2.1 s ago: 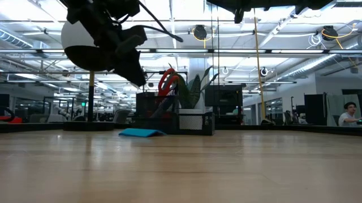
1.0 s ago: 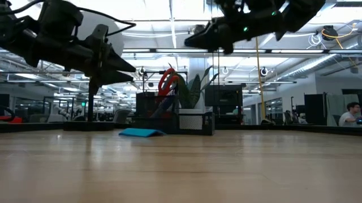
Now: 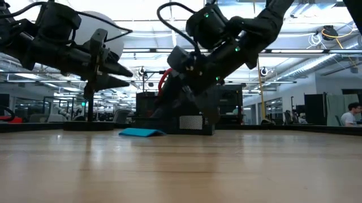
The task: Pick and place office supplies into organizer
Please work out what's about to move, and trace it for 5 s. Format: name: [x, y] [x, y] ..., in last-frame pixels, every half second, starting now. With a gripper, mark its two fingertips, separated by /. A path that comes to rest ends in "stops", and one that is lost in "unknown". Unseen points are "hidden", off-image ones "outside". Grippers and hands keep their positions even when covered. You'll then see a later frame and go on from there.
blue sticky note pad: [141, 133] [141, 133] [141, 133] [141, 133] [140, 132] [138, 129] [139, 127] [143, 126] [154, 129] [165, 133] [167, 134]
robot's left gripper: [131, 83]/[134, 74] [124, 96]/[128, 88] [120, 119]/[125, 112] [130, 131]/[136, 125] [137, 130]/[143, 123] [138, 128]/[144, 121] [139, 127]/[145, 120] [139, 127]/[145, 120] [139, 127]/[144, 120] [143, 121]/[146, 117] [145, 119]/[145, 119]
robot's right gripper: [165, 113]/[160, 103] [165, 119]/[161, 108] [166, 118]/[161, 108] [170, 125]/[164, 114] [168, 140]/[161, 129] [167, 145]/[160, 134] [166, 139]/[165, 138] [164, 130]/[164, 130] [168, 120]/[168, 120] [166, 118]/[166, 118] [173, 122]/[172, 121]

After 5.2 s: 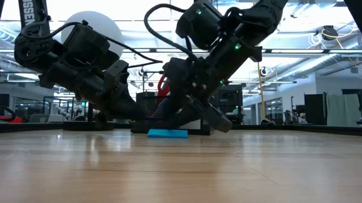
blue sticky note pad: [167, 134] [176, 135] [172, 133] [172, 133] [172, 133] [171, 133] [167, 133] [163, 129] [161, 127] [163, 117] [168, 102]
robot's left gripper: [145, 118]/[146, 117] [148, 117]/[151, 111] [152, 117]/[156, 112] [150, 119]/[154, 114] [150, 119]/[154, 113] [155, 132]/[160, 128] [163, 132]/[168, 128] [163, 133]/[168, 128] [164, 131]/[169, 126] [170, 100]/[173, 94] [167, 76]/[169, 69]
robot's right gripper: [173, 124]/[169, 118] [182, 127]/[175, 115] [179, 116]/[173, 104] [199, 126]/[191, 116] [199, 128]/[191, 119] [200, 130]/[192, 121] [189, 129]/[182, 119] [181, 123]/[178, 119] [179, 122]/[179, 122] [178, 108]/[178, 108] [179, 81]/[179, 81]

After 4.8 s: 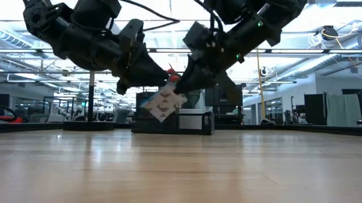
blue sticky note pad: [164, 103] [173, 100] [180, 102] [186, 104] [188, 108] [191, 117] [187, 129] [195, 129] stops
robot's left gripper: [168, 82]/[171, 76] [164, 76]/[167, 69] [164, 76]/[166, 70] [164, 76]/[166, 70] [164, 76]/[166, 70] [163, 77]/[166, 70] [163, 77]/[166, 71] [163, 78]/[166, 72] [160, 72]/[162, 67] [146, 45]/[147, 39] [133, 27]/[131, 22]
robot's right gripper: [178, 90]/[178, 90] [183, 85]/[183, 85] [196, 92]/[196, 92] [199, 95]/[199, 95] [200, 96]/[200, 96] [206, 114]/[205, 111] [207, 113]/[204, 105] [209, 89]/[207, 80] [208, 53]/[209, 48] [208, 41]/[209, 39] [209, 30]/[210, 31]

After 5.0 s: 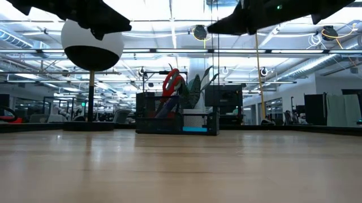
robot's left gripper: [133, 27]/[131, 22] [124, 23]/[123, 18] [112, 14]/[111, 8] [108, 25]/[108, 20] [109, 18]/[108, 12] [104, 21]/[103, 15] [89, 14]/[88, 7] [84, 10]/[82, 3] [88, 18]/[86, 12] [90, 30]/[89, 26] [88, 46]/[85, 43]
robot's right gripper: [209, 30]/[210, 31] outside/[228, 0] outside outside outside outside outside outside outside [285, 10]/[281, 13] [280, 42]/[275, 42]

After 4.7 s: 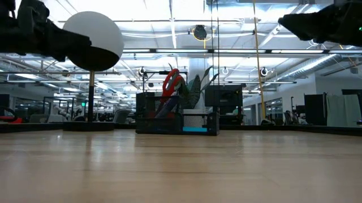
robot's left gripper: [91, 40]/[89, 36] [86, 44]/[80, 41] [85, 44]/[79, 41] [85, 46]/[79, 44] [83, 48]/[75, 45] [85, 51]/[79, 48] stops
robot's right gripper: [283, 21]/[279, 23] [279, 54]/[275, 54] [292, 59]/[281, 62] [290, 72]/[280, 73] [289, 71]/[280, 72] [288, 67]/[279, 70] stops

